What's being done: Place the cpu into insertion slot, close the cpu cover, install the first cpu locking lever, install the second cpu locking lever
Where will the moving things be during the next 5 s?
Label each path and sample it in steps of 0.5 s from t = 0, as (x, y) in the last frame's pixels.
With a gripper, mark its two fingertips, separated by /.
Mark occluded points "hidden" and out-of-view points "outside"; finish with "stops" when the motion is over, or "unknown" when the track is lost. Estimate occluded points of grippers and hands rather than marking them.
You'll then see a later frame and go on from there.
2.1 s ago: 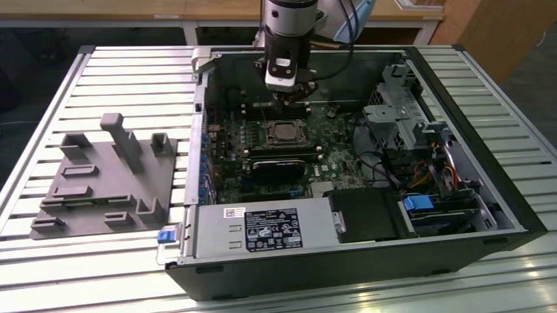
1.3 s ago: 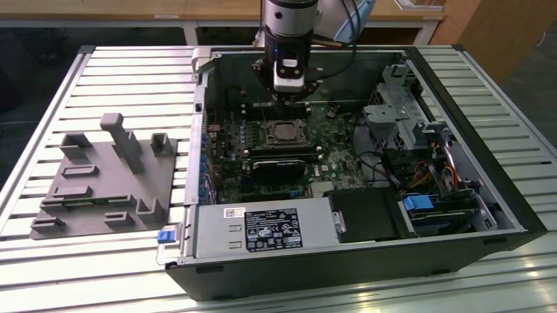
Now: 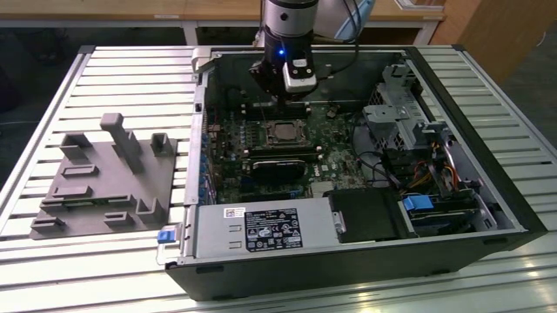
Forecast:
gripper: (281, 117)/(281, 117) (281, 117)/(281, 117) (281, 117)/(280, 117) (281, 117)/(280, 117) (280, 117)/(280, 117) (277, 117)/(277, 117) (275, 118)/(274, 118) (273, 118)/(272, 118) (266, 118)/(266, 118) (262, 118)/(262, 118) (258, 118)/(258, 118)

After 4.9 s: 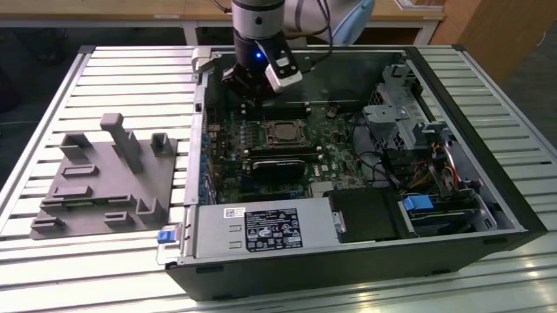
metal cpu locking lever: (263, 111) (263, 111) (263, 111) (263, 111) (264, 111) (268, 110) (278, 113) stops
gripper: (259, 118)/(258, 118) (256, 117)/(256, 117) (254, 114)/(254, 114) (254, 111)/(253, 111) (258, 110)/(257, 110) (267, 110)/(267, 110) (277, 110)/(277, 110) stops

